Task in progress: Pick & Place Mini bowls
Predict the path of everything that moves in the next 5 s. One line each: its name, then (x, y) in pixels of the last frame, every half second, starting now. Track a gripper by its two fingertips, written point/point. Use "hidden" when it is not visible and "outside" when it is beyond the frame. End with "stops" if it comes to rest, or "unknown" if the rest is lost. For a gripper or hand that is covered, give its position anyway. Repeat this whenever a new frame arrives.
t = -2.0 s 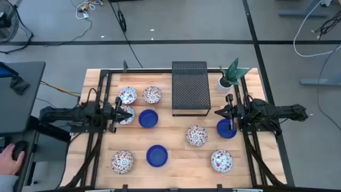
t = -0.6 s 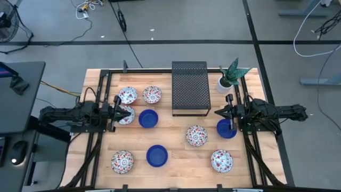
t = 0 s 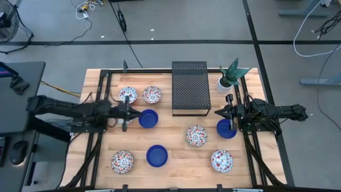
blue plastic bowl: (148, 118) (148, 118) (148, 119) (148, 120) (149, 121) (159, 108) (186, 80) (190, 69) stops
robot's left gripper: (144, 114)/(144, 115) (148, 126)/(145, 133) (148, 126)/(148, 131) (151, 131)/(150, 133) (150, 131)/(150, 132) (156, 121)/(156, 121) (187, 88)/(187, 88) (190, 77)/(190, 78) (190, 75)/(190, 76) (190, 73)/(190, 76) (187, 71)/(187, 79)

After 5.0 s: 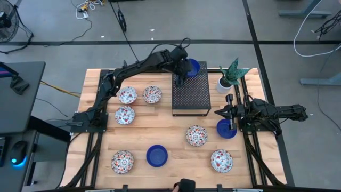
robot's left gripper: (187, 71)/(187, 79) (177, 88)/(176, 94) (161, 108)/(161, 109) (154, 113)/(155, 114) (154, 119)/(154, 120) stops
robot's right gripper: (214, 113)/(214, 112) (214, 113)/(214, 112) (214, 113)/(214, 112) (220, 106)/(220, 106) (208, 117)/(208, 117) (206, 150)/(206, 150) (223, 176)/(223, 169) (222, 175)/(222, 169) (221, 172)/(221, 170) stops

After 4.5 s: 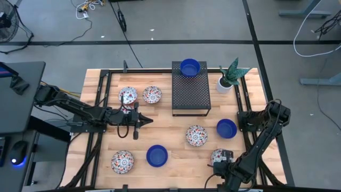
white floral bowl: (222, 160) (218, 160) (214, 159) (198, 124) (194, 86) (197, 87) (199, 86) stops
robot's right gripper: (220, 172)/(221, 168) (220, 170)/(220, 169) (215, 169)/(215, 168) (202, 133)/(202, 133) (197, 97)/(197, 97) (201, 98)/(201, 98) (202, 96)/(202, 95) (201, 93)/(201, 92) (201, 98)/(201, 91) (199, 138)/(198, 130) (197, 150)/(196, 143)

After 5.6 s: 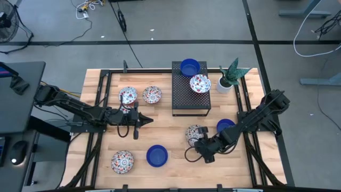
red patterned bowl: (196, 135) (185, 124) (179, 114) (180, 105) (181, 96) stops
blue plastic bowl: (226, 129) (226, 129) (226, 129) (226, 129) (226, 129) (226, 129) (226, 129) (226, 129) (226, 129) (226, 129) (220, 121)
robot's right gripper: (197, 146)/(197, 145) (188, 148)/(188, 148) (179, 113)/(179, 113) (181, 104)/(181, 104) (182, 104)/(182, 104) (182, 106)/(182, 102) (184, 110)/(184, 101) (201, 135)/(201, 128) (219, 141)/(221, 136) (222, 139)/(223, 135) (222, 139)/(222, 139)

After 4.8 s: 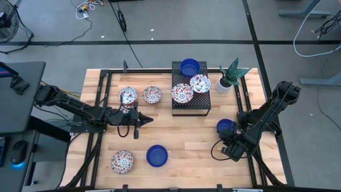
blue plastic bowl: (226, 129) (211, 109) (196, 89) (180, 69) (189, 58) (190, 60) (190, 63) stops
robot's right gripper: (222, 138)/(223, 136) (217, 151)/(217, 151) (191, 142)/(191, 141) (179, 81)/(179, 81) (186, 67)/(186, 67) (185, 69)/(185, 69) (186, 71)/(186, 70) stops

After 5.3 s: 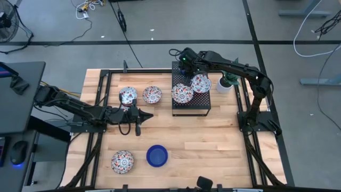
multicolored patterned bowl: (123, 162) (123, 162) (123, 162) (123, 162) (123, 162) (123, 162) (123, 162) (123, 161) (124, 158) (138, 146) (148, 137)
robot's left gripper: (153, 115)/(153, 116) (153, 115)/(153, 116) (153, 120)/(153, 121) (147, 128)/(147, 129) (150, 143)/(150, 143) (125, 158)/(125, 159) (118, 168)/(120, 175) (123, 169)/(123, 175) (126, 169)/(126, 170) (134, 160)/(134, 161) (158, 131)/(157, 131)
robot's right gripper: (186, 74)/(187, 71) (186, 71)/(188, 67) (175, 90)/(175, 89) (174, 143)/(174, 143) (186, 144)/(186, 144) (184, 134)/(184, 134) (182, 126)/(182, 126) (182, 123)/(182, 122) (182, 124)/(182, 124) (192, 139)/(191, 139) (197, 144)/(197, 144)

